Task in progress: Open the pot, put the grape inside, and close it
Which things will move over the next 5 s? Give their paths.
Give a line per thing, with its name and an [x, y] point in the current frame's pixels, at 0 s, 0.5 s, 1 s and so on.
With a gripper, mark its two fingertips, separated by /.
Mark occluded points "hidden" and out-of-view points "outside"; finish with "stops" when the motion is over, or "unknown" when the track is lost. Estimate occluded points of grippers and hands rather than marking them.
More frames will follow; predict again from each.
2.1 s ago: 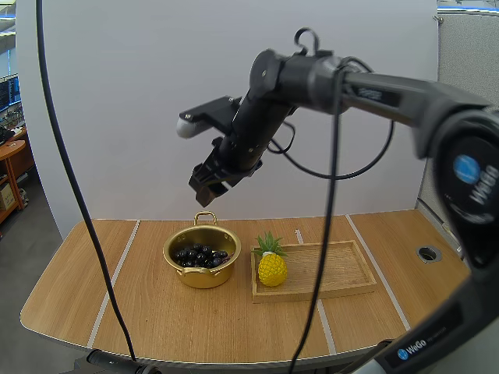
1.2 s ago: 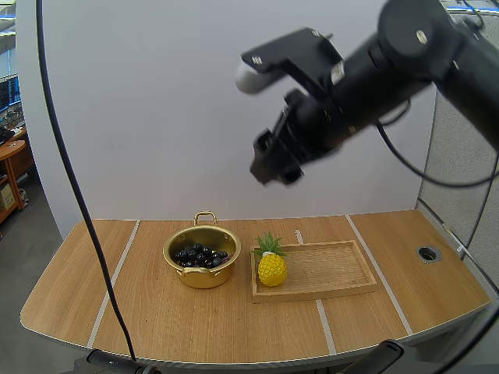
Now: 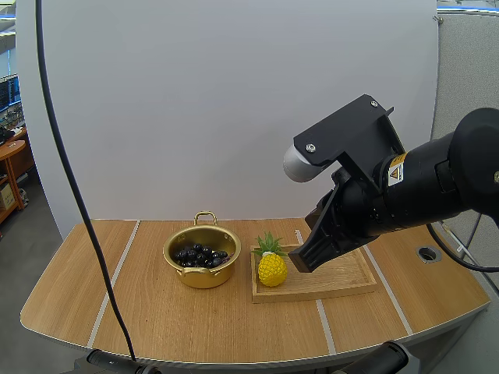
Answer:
gold pot lid with black knob: hidden [85, 3] [167, 55] [181, 115] [194, 175] [203, 216] [205, 227] [206, 235] [203, 236] [202, 239] [202, 243]
left gripper: outside outside [186, 46]/[172, 44] [193, 109]/[182, 106] [199, 172]/[193, 168] [203, 215]/[200, 209] [205, 226]/[202, 220] [206, 233]/[202, 228] [203, 235]/[200, 229] [202, 238]/[199, 232] [202, 243]/[199, 237]
right gripper: [296, 263]/[310, 223] [296, 263]/[310, 223] [296, 263]/[310, 223] [297, 265]/[311, 225] [297, 268]/[312, 226] [298, 276]/[313, 234] [299, 293]/[314, 250] [300, 304]/[315, 260] stops

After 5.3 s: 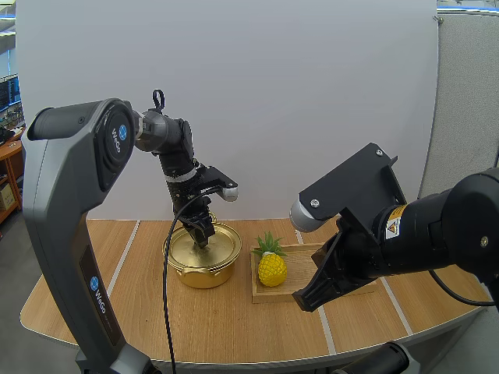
left gripper: [203, 245]/[200, 239] [206, 252]/[198, 235] [206, 218]/[196, 202] [196, 167]/[183, 157] [175, 110]/[141, 109] [142, 97]/[103, 82] [99, 149]/[82, 88] [106, 189]/[86, 122] [148, 222]/[105, 175] [165, 247]/[119, 204] [176, 271]/[130, 226]
right gripper: [300, 303]/[316, 260] [300, 303]/[316, 260] [300, 303]/[316, 260] [300, 303]/[316, 260] [301, 303]/[317, 260] [302, 302]/[318, 259] [301, 298]/[320, 257] [308, 268]/[335, 227] [320, 220]/[359, 179] [313, 245]/[353, 203] [301, 288]/[340, 245]

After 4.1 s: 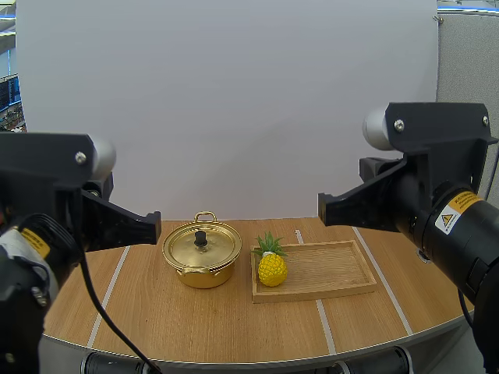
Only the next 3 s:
left gripper: [157, 228]/[109, 185] [168, 252]/[121, 208] [179, 276]/[133, 231] [183, 295]/[135, 251] [185, 303]/[136, 259] stops
right gripper: [322, 210]/[363, 169] [310, 254]/[350, 211] [299, 297]/[338, 253] [297, 309]/[337, 263] [296, 313]/[337, 267] stops

